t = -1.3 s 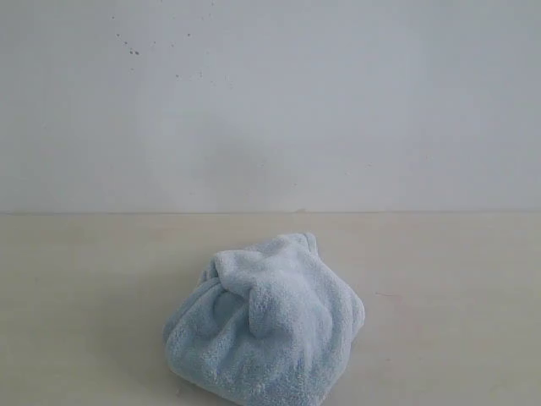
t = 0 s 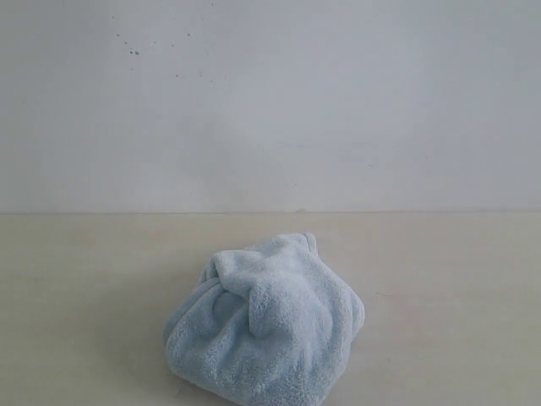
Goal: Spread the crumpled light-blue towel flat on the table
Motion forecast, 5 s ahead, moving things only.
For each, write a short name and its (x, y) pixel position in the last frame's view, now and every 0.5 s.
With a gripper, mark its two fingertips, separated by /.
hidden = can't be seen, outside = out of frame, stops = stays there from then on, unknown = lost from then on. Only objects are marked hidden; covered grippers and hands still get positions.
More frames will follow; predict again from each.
light-blue towel: (266, 323) (266, 323) (266, 323) (266, 323) (264, 323) (305, 286) (340, 289) (347, 320) (348, 323) stops
robot's right gripper: outside (402, 237)/(402, 237) (353, 278)/(390, 261) (316, 293)/(353, 281) (327, 303)/(332, 302) (343, 201)/(344, 201) (371, 177)/(372, 177) (355, 309)/(391, 295) (346, 279)/(367, 273) (325, 389)/(325, 389) (368, 266)/(371, 263)

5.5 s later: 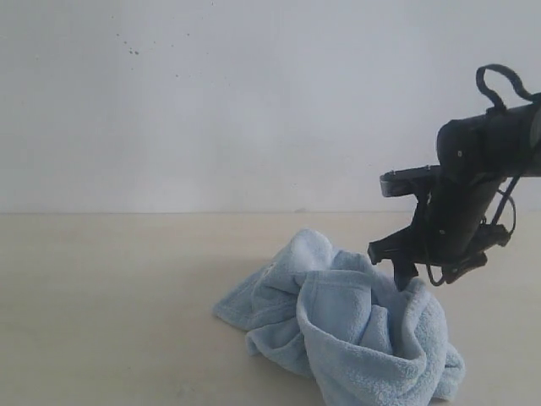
light-blue towel: (348, 327) (350, 327) (367, 313) (436, 300) (451, 316) (450, 334) (450, 335) (452, 334) (454, 332) (450, 332) (450, 338)
robot's left gripper: outside outside outside outside outside outside outside outside outside outside (145, 272)/(148, 272)
robot's right gripper: (398, 285)/(444, 277) (412, 309)/(418, 308) (433, 248)/(434, 248) (519, 151)/(520, 150) outside (532, 232)/(533, 232) (527, 226)/(528, 226) outside outside (520, 254)/(521, 254) (536, 285)/(537, 286)

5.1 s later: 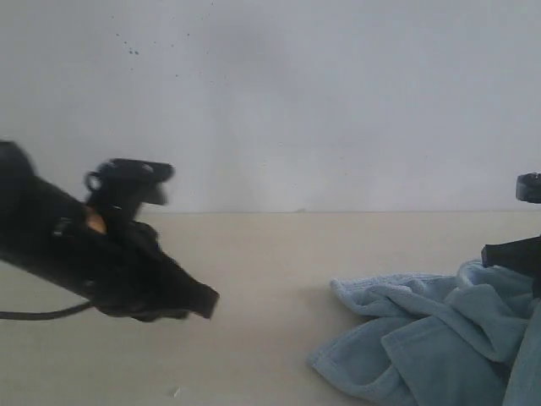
light-blue towel: (450, 339) (449, 338) (449, 337) (448, 337) (448, 337) (448, 337) (440, 323) (424, 297) (403, 267) (372, 274) (354, 285)
robot's left gripper: (187, 310)/(189, 311) (285, 295)/(339, 309) (368, 286)/(414, 286) (380, 331)/(427, 356) (399, 341)/(441, 372) (423, 346)/(427, 348) (367, 261)/(370, 261) (300, 169)/(304, 169) (250, 141)/(254, 142) (199, 142)/(204, 142) (161, 189)/(166, 190)
robot's right gripper: (539, 292)/(539, 292) (524, 282)/(524, 282) (519, 274)/(520, 275) (516, 276)/(517, 276) (516, 277)/(516, 277) (515, 277)/(516, 277) outside outside outside (516, 172)/(516, 172) (511, 190)/(511, 190)

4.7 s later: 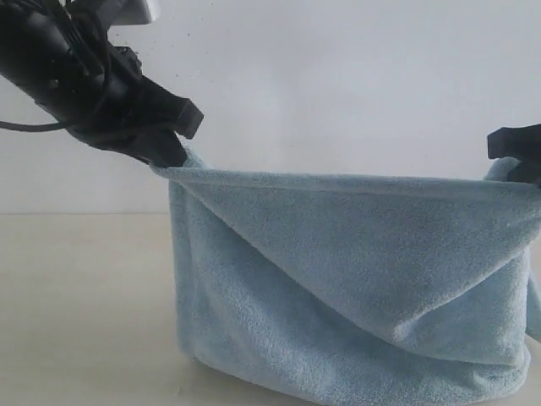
light-blue towel: (358, 281) (351, 288) (343, 295) (336, 305) (324, 316) (314, 322) (311, 326) (309, 328) (308, 331) (312, 306) (291, 253)
robot's left gripper: (176, 163)/(181, 165) (151, 196)/(156, 198) (154, 189)/(159, 190) (154, 183)/(159, 185) (153, 172)/(159, 174) (140, 172)/(145, 174) (146, 194)/(151, 196) (151, 206)/(156, 208) (150, 205)/(155, 207) (141, 180)/(145, 182) outside
robot's right gripper: (514, 181)/(515, 182) (509, 194)/(510, 195) (502, 212)/(503, 212) (461, 239)/(462, 239) (443, 254)/(470, 252) (447, 234)/(489, 224) (459, 324)/(486, 298) (489, 364)/(506, 330) (500, 369)/(505, 358) (535, 277)/(536, 276) outside

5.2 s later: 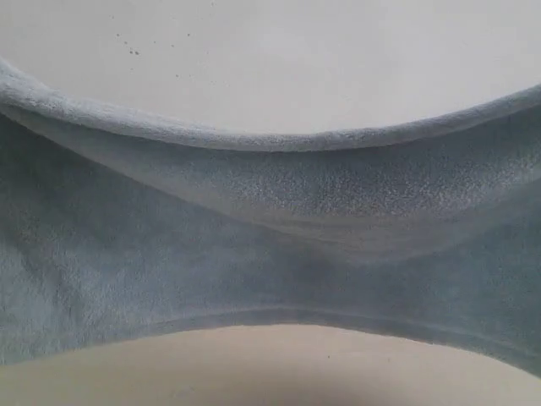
light-blue towel: (275, 230) (277, 261) (278, 295) (279, 317) (298, 261) (309, 229) (298, 272) (287, 314) (285, 333) stops
robot's left gripper: outside outside outside outside (55, 122)/(61, 123) (62, 49)/(67, 50) (28, 216)/(34, 218) (0, 272)/(32, 280) outside/(28, 329) (63, 317)/(105, 325) (80, 285)/(118, 291)
robot's right gripper: outside outside outside outside outside outside outside outside outside outside (530, 329)/outside

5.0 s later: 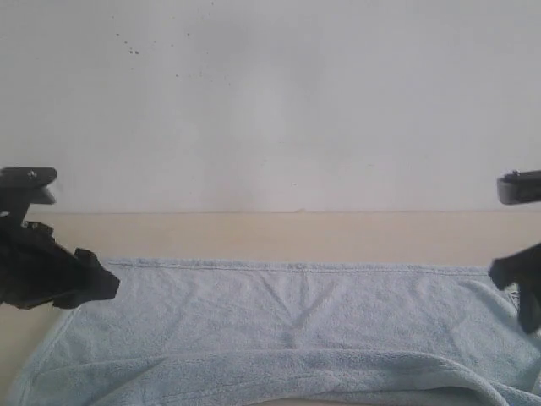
light-blue towel: (289, 335) (289, 335) (289, 335) (289, 335) (288, 337) (288, 343) stops
robot's left gripper: (80, 285)/(118, 291) outside/(35, 403) outside outside outside outside outside outside (90, 259)/(94, 259) (103, 316)/(106, 318) (106, 306)/(108, 307)
robot's right gripper: (530, 329)/outside (433, 277)/(478, 281) (418, 271)/(461, 277) (413, 271)/(456, 278) (411, 268)/(454, 276) (412, 268)/(453, 274) (412, 267)/(453, 272) (412, 262)/(454, 266) (415, 268)/(448, 270) (434, 277)/(436, 277) (435, 278)/(436, 278)

